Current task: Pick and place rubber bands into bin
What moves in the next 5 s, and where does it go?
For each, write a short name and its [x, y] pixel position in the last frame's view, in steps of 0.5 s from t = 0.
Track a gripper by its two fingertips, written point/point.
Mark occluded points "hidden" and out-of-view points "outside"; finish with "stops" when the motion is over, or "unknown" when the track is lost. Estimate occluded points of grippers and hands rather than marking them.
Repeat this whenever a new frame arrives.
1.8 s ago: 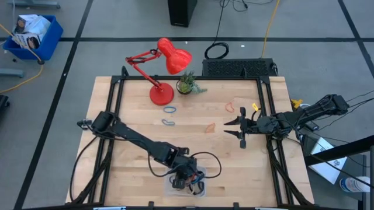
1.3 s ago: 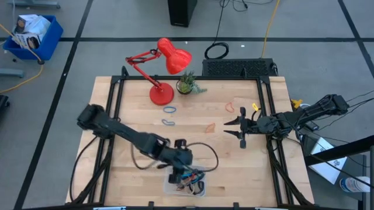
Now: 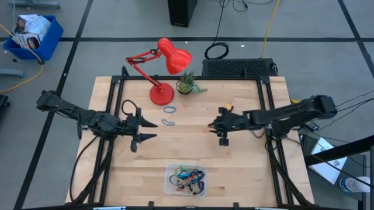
orange rubber band: [210, 128] hidden hidden hidden [205, 124] hidden hidden hidden hidden hidden [191, 178]
robot's right gripper: [209, 130]/[209, 125] [204, 136]/[204, 131] [205, 134]/[205, 130] [206, 132]/[206, 132] [201, 128]/[201, 128] [198, 115]/[198, 115] [198, 122]/[198, 122] [186, 151]/[186, 151] [188, 177]/[188, 177] [191, 181]/[191, 181] [189, 184]/[188, 180]

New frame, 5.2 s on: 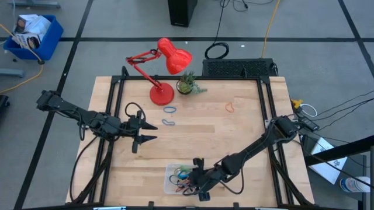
robot's left gripper: [158, 129]/[158, 137] [158, 129]/[158, 137] [158, 129]/[158, 137] [161, 121]/[161, 128] [167, 118]/[167, 125] [170, 121]/[170, 127] [170, 123]/[170, 126] [172, 124]/[172, 125] [175, 119]/[175, 120] [169, 115]/[169, 115] [165, 137]/[165, 137]
robot's right gripper: [188, 185]/[188, 179] [191, 183]/[189, 176] [209, 156]/[208, 148] [215, 131]/[215, 124] [215, 129]/[215, 122] [213, 126]/[214, 119] stops

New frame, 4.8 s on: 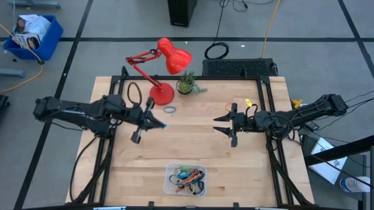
blue rubber band: [165, 125] hidden hidden hidden hidden hidden [182, 176] stops
robot's left gripper: [165, 125]/[165, 125] [175, 154]/[175, 155] [185, 177]/[185, 178] [184, 178]/[184, 179] [185, 177]/[185, 178] [185, 175]/[185, 180] [187, 167]/[187, 175] [171, 140]/[169, 150] [152, 122]/[150, 130] stops
robot's right gripper: [213, 126]/[214, 119] [214, 128]/[214, 122] [215, 134]/[215, 127] [215, 134]/[215, 127] [215, 134]/[215, 127] [215, 134]/[215, 127] [215, 134]/[215, 127] [215, 133]/[215, 127] [213, 119]/[214, 114] [221, 97]/[225, 95] [224, 106]/[228, 104]

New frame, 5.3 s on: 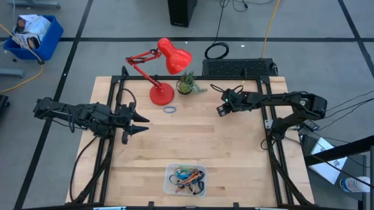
orange rubber band: hidden hidden hidden hidden [217, 94] [211, 112] [194, 155] [193, 165] [192, 174] stops
robot's right gripper: [223, 107]/[228, 105] [225, 110]/[229, 108] [228, 109]/[229, 109] [224, 105]/[224, 105] [218, 91]/[218, 91] [213, 112]/[213, 112] [195, 161]/[195, 161] [194, 174]/[194, 174] [194, 175]/[194, 174] [196, 177]/[194, 171] [207, 152]/[205, 144]

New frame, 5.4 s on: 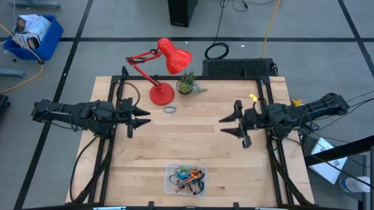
blue rubber band: [169, 110] [169, 110] [169, 110] [169, 110] [170, 110] [170, 111] [171, 113] [176, 135] [182, 157] [188, 182] hidden
robot's left gripper: [151, 114]/[152, 121] [162, 110]/[162, 117] [168, 109]/[168, 115] [168, 109]/[169, 115] [168, 112]/[168, 114] [172, 114]/[172, 114] [170, 114]/[170, 114] [156, 121]/[156, 121] [180, 158]/[180, 158] [185, 179]/[185, 179] [180, 180]/[180, 180]
robot's right gripper: [220, 129]/[219, 121] [219, 121]/[218, 114] [219, 121]/[218, 114] [219, 121]/[218, 115] [219, 121]/[218, 115] [218, 122]/[218, 116] [219, 122]/[218, 116] [219, 122]/[218, 115] [218, 127]/[218, 121] stops

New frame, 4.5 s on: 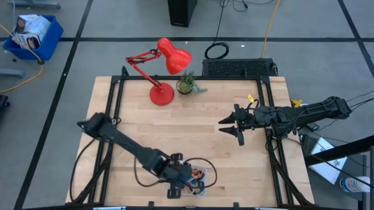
blue rubber band: [188, 182] hidden hidden [183, 176] stops
robot's left gripper: [185, 179]/[185, 179] [180, 180]/[180, 180] [181, 178]/[181, 181] [182, 172]/[183, 181] [169, 130]/[169, 140] [146, 117]/[145, 126] [139, 114]/[138, 122] [141, 115]/[140, 123] [146, 118]/[145, 125] [146, 115]/[147, 122] [146, 115]/[147, 122]
robot's right gripper: [219, 129]/[219, 123] [220, 130]/[219, 124] [220, 130]/[219, 124] [222, 128]/[221, 122] [237, 117]/[236, 111] [239, 119]/[239, 113] [241, 119]/[240, 113] [237, 121]/[237, 115] [236, 122]/[236, 116] [233, 125]/[233, 120] [232, 127]/[232, 122]

